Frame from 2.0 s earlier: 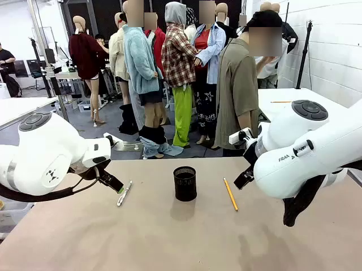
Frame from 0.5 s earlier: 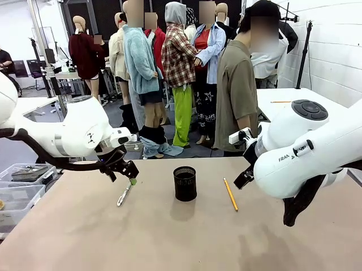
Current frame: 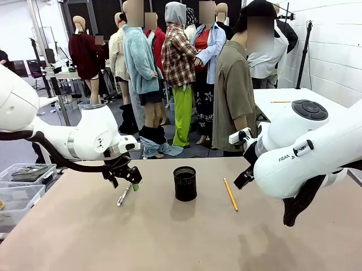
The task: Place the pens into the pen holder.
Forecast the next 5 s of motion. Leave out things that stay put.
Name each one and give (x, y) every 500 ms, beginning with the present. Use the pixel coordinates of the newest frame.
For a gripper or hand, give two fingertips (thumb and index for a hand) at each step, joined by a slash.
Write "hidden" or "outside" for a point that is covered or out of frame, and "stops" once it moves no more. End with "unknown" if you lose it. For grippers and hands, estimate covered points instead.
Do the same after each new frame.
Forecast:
white pen: (124, 193) (124, 193) (125, 192) (127, 188) (129, 184) (139, 172) (158, 148) (166, 145) (176, 147) (191, 150) (192, 158)
hand on the left: outside outside (270, 110)/(272, 106) (278, 108)/(281, 106) (286, 107)/(290, 106) (286, 105)/(290, 104) (274, 101)/(276, 99) (287, 103)/(291, 103) (293, 99)/(298, 99) (291, 90)/(294, 88) (270, 95)/(272, 93)
robot's left gripper: (136, 190)/(118, 187) (135, 194)/(117, 191) (132, 194)/(119, 192) (129, 194)/(125, 194) (128, 195)/(126, 194) (137, 170)/(135, 170) (164, 144)/(163, 142) (165, 147)/(165, 146) (184, 142)/(184, 140) (197, 151)/(197, 150) (195, 159)/(195, 158)

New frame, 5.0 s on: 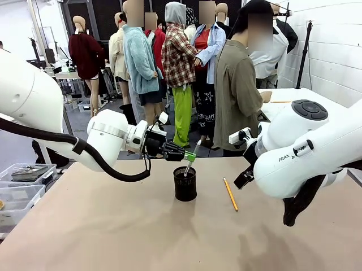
white pen: (192, 158) (189, 164) (187, 178) stops
yellow pencil: (282, 102) (282, 102) (282, 102) (282, 102) (281, 101) (269, 93) (262, 93) (260, 94) hidden hidden (210, 121)
pen with pink and white end: hidden hidden hidden hidden hidden hidden (260, 93) (260, 94) hidden (228, 114) (215, 120)
hand on the left: (270, 95)/(272, 93) (272, 93)/(275, 91) (281, 93)/(283, 94) (281, 102)/(286, 102) (281, 100)/(285, 102) (267, 93)/(270, 95) (262, 93)/(265, 95) (264, 95)/(268, 97) (249, 101)/(253, 105) (227, 112)/(230, 117) (212, 116)/(212, 122)
hand on the right: outside outside outside outside outside outside outside (259, 93)/(263, 97) (245, 99)/(249, 104) (228, 110)/(230, 117) (218, 119)/(216, 127)
robot's left gripper: (195, 159)/(195, 158) (192, 166)/(192, 165) (190, 169)/(190, 165) (180, 161)/(178, 157) (140, 150)/(134, 146) (108, 157)/(100, 154) (106, 161)/(98, 158) stops
robot's right gripper: (256, 174)/(238, 186) (256, 174)/(238, 186) (256, 174)/(238, 186) (256, 174)/(238, 186) (256, 174)/(238, 186) (256, 174)/(238, 186) (256, 174)/(238, 186) (262, 173)/(243, 185) (290, 175)/(268, 183) (290, 186)/(266, 190) (293, 191)/(269, 193)

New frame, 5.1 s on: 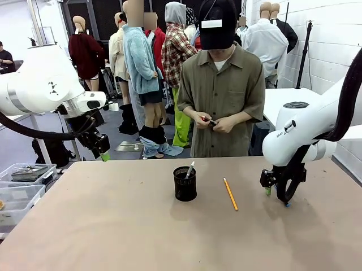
black pen with blue cap: (282, 194) (281, 194) (279, 193) (270, 186) (246, 167) (224, 158) (220, 158) (216, 158) (247, 157) (296, 160) (285, 153)
yellow pencil: (210, 121) (208, 127) (198, 131) (192, 135) (193, 134) (192, 135) (187, 135) (182, 134) (185, 161) (186, 172) (186, 175)
pen with pink and white end: (212, 121) (209, 127) (200, 132) (195, 136) (196, 136) (194, 137) (190, 138) (185, 139) (187, 166) (188, 180) (189, 180)
hand on the left: (209, 117)/(208, 123) (209, 124)/(208, 130) (200, 127)/(201, 134) (195, 133)/(197, 138) (196, 133)/(198, 139) (194, 133)/(196, 139) (189, 131)/(189, 139) (184, 129)/(183, 138) (186, 156)/(185, 166) (186, 154)/(181, 161) (191, 148)/(186, 152)
hand on the right: (215, 121)/(214, 129) (214, 127)/(212, 135) (204, 131)/(202, 140) (198, 133)/(198, 141) (200, 133)/(200, 141) (202, 135)/(203, 142) (207, 138)/(208, 144) (211, 141)/(214, 145) (212, 141)/(216, 144) (213, 140)/(217, 144) (221, 153)/(227, 157)
robot's right gripper: (293, 192)/(269, 194) (286, 193)/(271, 194) (281, 195)/(279, 195) (272, 189)/(269, 189) (246, 167)/(245, 168) (222, 157)/(222, 159) (215, 160)/(215, 162) (212, 159)/(212, 160) (235, 155)/(236, 157) (299, 159)/(300, 162) (285, 153)/(286, 156)

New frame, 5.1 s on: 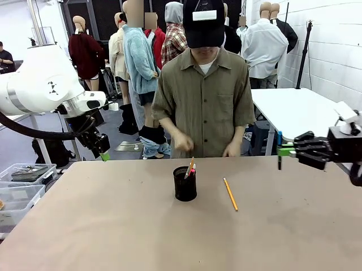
black pen with blue cap: (279, 151) (262, 147) (240, 145) (205, 149) (184, 151) (177, 152) (177, 153) (177, 152) (177, 153) (177, 154) (178, 160)
hand on the left: (192, 147)/(187, 151) (175, 155)/(172, 159) (162, 161)/(159, 166) (163, 162)/(160, 166) (170, 162)/(167, 167) outside outside outside outside outside outside
hand on the right: (223, 156)/(229, 160) (229, 157)/(233, 162) (233, 158)/(236, 163) outside outside outside outside outside outside outside outside
robot's right gripper: (277, 150)/(277, 152) (240, 142)/(240, 145) (242, 145)/(242, 148) (202, 148)/(203, 150) (182, 150)/(183, 152) (176, 151)/(177, 152) (175, 153)/(177, 154) (175, 152)/(176, 153) (175, 151)/(176, 153) (176, 154)/(177, 155) (176, 154)/(177, 155)

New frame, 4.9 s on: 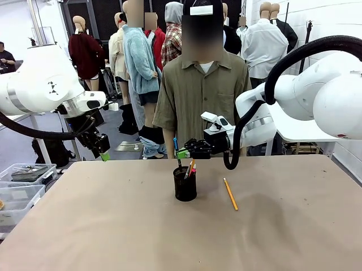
black pen with blue cap: (178, 155) (180, 180) stops
robot's right gripper: (176, 154)/(177, 155) (175, 153)/(178, 156) (175, 152)/(179, 155) (186, 138)/(189, 143) (209, 136)/(212, 141) (225, 133)/(225, 137) (231, 137)/(226, 137) (232, 156)/(226, 156) (236, 175)/(229, 175) (232, 188)/(225, 188) (234, 193)/(226, 193)

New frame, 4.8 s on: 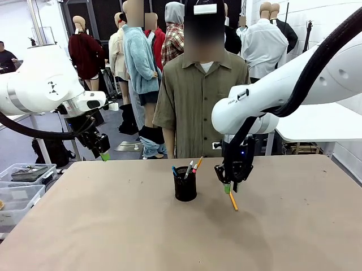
yellow pencil: (231, 194) (231, 194) (231, 194) (231, 194) (231, 194) (232, 189) (230, 169) (222, 146) (200, 128) (184, 131) (178, 142)
robot's right gripper: (235, 191)/(227, 192) (234, 193)/(226, 194) (235, 193)/(228, 194) (233, 193)/(226, 194) (230, 193)/(227, 194) (230, 191)/(229, 192) (229, 169)/(227, 169) (222, 148)/(221, 148) (200, 123)/(198, 124) (186, 134)/(185, 134) (176, 139)/(176, 140)

